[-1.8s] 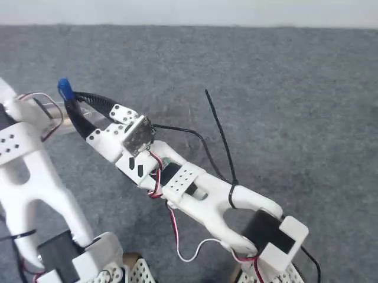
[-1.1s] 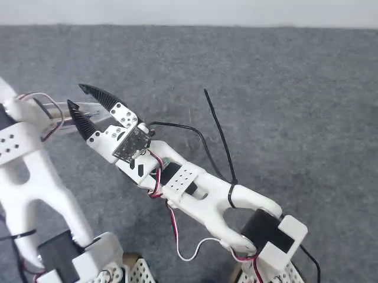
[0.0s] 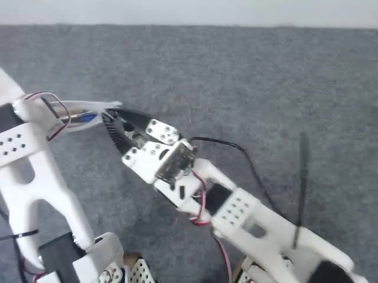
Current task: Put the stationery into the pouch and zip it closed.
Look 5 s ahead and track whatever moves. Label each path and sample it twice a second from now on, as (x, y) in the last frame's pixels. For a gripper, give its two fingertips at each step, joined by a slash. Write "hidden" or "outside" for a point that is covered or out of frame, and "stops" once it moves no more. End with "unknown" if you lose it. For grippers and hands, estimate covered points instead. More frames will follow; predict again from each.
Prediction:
translucent zipper pouch: (77, 116) (78, 116) (78, 116) (78, 115) (74, 116) (73, 115) (72, 114) (73, 114) (73, 114) (77, 114) (87, 111)
blue capped pen: (73, 120) (74, 119) (74, 119) (74, 119) (70, 119) (69, 119) (68, 119) (68, 119) (68, 119) (72, 119) (82, 115)
green and white glue stick: hidden (172, 172) hidden hidden hidden hidden (174, 177) hidden (164, 167) (157, 146) (145, 124)
beige wooden stick: (65, 111) (66, 111) (66, 111) (66, 111) (64, 111) (64, 111) (64, 111) (64, 111) (64, 111) (67, 111) (76, 108)
left gripper: (54, 115)/(56, 119) (55, 115)/(57, 119) (55, 115)/(57, 119) (55, 115)/(57, 119) (50, 116)/(52, 120) (49, 116)/(52, 120) (49, 116)/(51, 120) (49, 116)/(51, 120) (49, 116)/(51, 120) (53, 115)/(56, 119) (65, 112)/(67, 117)
right gripper: (102, 113)/(107, 109) (142, 155)/(146, 151) (155, 165)/(159, 159) (159, 173)/(172, 162) (161, 175)/(177, 163) (163, 175)/(176, 165) (164, 174)/(175, 166) (163, 171)/(173, 164) (156, 165)/(166, 157) (145, 148)/(156, 138) (129, 124)/(142, 109)

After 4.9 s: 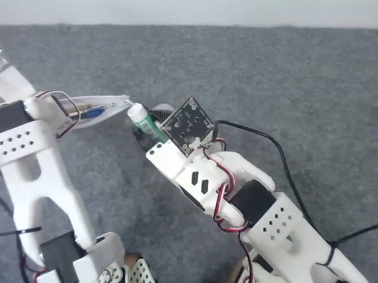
blue capped pen: (81, 116) (85, 114) (88, 113) stops
green and white glue stick: (148, 126) (133, 116) (117, 108) (98, 101) (90, 102) (89, 107) (89, 112) stops
right gripper: (132, 127)/(145, 112) (116, 114)/(130, 98) (99, 104)/(114, 88) (82, 100)/(96, 85) (79, 100)/(92, 84) (85, 102)/(99, 86) (92, 105)/(105, 88) (105, 108)/(120, 92) (127, 128)/(143, 113) (144, 149)/(160, 135) (146, 152)/(163, 138)

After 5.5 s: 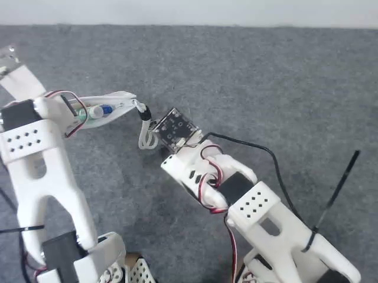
left gripper: (71, 111)/(73, 116) (71, 111)/(73, 116) (71, 111)/(73, 116) (71, 111)/(73, 116) (71, 111)/(73, 116) (71, 111)/(73, 116) (71, 111)/(73, 116) (71, 111)/(73, 116) (71, 111)/(73, 116) (74, 112)/(77, 115) (83, 112)/(87, 115)
right gripper: (160, 150)/(176, 136) (151, 141)/(167, 127) (136, 127)/(149, 113) (137, 119)/(148, 104) (136, 120)/(148, 107) (135, 112)/(148, 99) (135, 112)/(148, 99) (135, 112)/(147, 100) (135, 112)/(145, 101) (136, 120)/(144, 111) (136, 140)/(144, 132)

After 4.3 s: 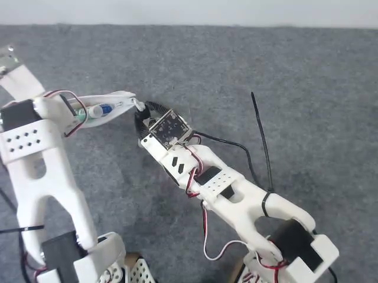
translucent zipper pouch: (93, 111) (97, 110) (100, 109) (105, 111) (116, 126) (127, 142) (131, 148) (131, 148) (131, 148) (131, 147) (131, 142)
blue capped pen: (89, 113) (91, 112) (93, 112) (97, 115) (107, 129) (117, 143) (122, 149) (122, 149) (122, 149) (122, 148) (123, 142)
green and white glue stick: (89, 113) hidden hidden hidden hidden (146, 159) (146, 159) (146, 159) (146, 159) (146, 158) (142, 148)
beige wooden stick: (79, 106) hidden hidden hidden hidden (120, 136) (120, 136) (120, 136) (120, 136) (120, 135) (119, 132)
left gripper: (71, 111)/(73, 116) (80, 112)/(83, 115) (89, 112)/(92, 115) (99, 111)/(104, 114) (114, 109)/(127, 111) (130, 106)/(149, 108) (119, 108)/(141, 108) (91, 114)/(111, 109) (74, 117)/(93, 110) stops
right gripper: (135, 112)/(145, 102) (136, 132)/(144, 124) (137, 152)/(143, 145) (139, 167)/(145, 162) (148, 164)/(153, 159) (157, 160)/(161, 156) (165, 159)/(172, 154) (172, 159)/(183, 154) (176, 161)/(190, 156) (178, 163)/(187, 159) (183, 147)/(188, 143)

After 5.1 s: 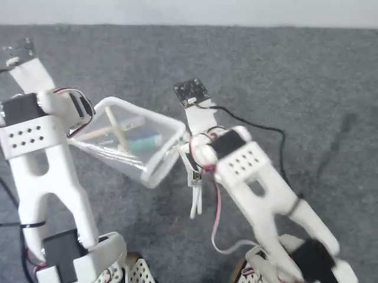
translucent zipper pouch: (131, 140) (138, 122) (153, 102) (169, 88) (170, 95) (172, 110) (174, 125) (171, 127) (166, 125) (160, 128) (154, 130)
blue capped pen: (123, 140) hidden hidden (180, 109) (180, 108) hidden hidden hidden hidden hidden hidden
green and white glue stick: (141, 144) (144, 124) (158, 108) (175, 102) (176, 101) hidden hidden hidden hidden hidden hidden
left gripper: (74, 117)/(93, 110) (70, 111)/(90, 104) (71, 102)/(94, 95) (82, 96)/(111, 90) (93, 96)/(128, 92) (102, 97)/(140, 94) (112, 99)/(152, 96) (124, 109)/(164, 112) (136, 121)/(176, 131) (124, 125)/(168, 133) (128, 126)/(162, 127)
right gripper: (184, 141)/(190, 138) (182, 103)/(188, 98) (179, 64)/(188, 56) (180, 41)/(192, 31) (177, 50)/(190, 39) (167, 74)/(179, 63) (157, 98)/(169, 88) (154, 96)/(166, 86) (152, 88)/(164, 78) (156, 102)/(170, 92) (161, 121)/(175, 111)

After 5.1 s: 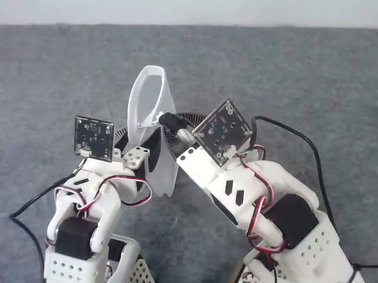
translucent zipper pouch: (153, 130) (153, 130) (152, 131) (152, 131) (151, 131) (150, 130) (151, 129) (153, 127) (154, 123) (164, 117) (176, 110)
left gripper: (131, 127)/(161, 126) (129, 126)/(153, 125) (127, 126)/(145, 125) (125, 125)/(138, 124) (125, 125)/(138, 124) (124, 125)/(137, 124) (125, 124)/(139, 123) (126, 124)/(140, 123) (127, 125)/(141, 123) (119, 125)/(140, 122) (107, 124)/(137, 121)
right gripper: (162, 125)/(175, 114) (168, 110)/(180, 101) (174, 95)/(184, 88) (176, 85)/(184, 80) (160, 99)/(167, 95) (144, 113)/(150, 109) (141, 94)/(147, 88) (145, 72)/(152, 66) (159, 52)/(166, 47) (181, 51)/(187, 46) (204, 55)/(210, 49)

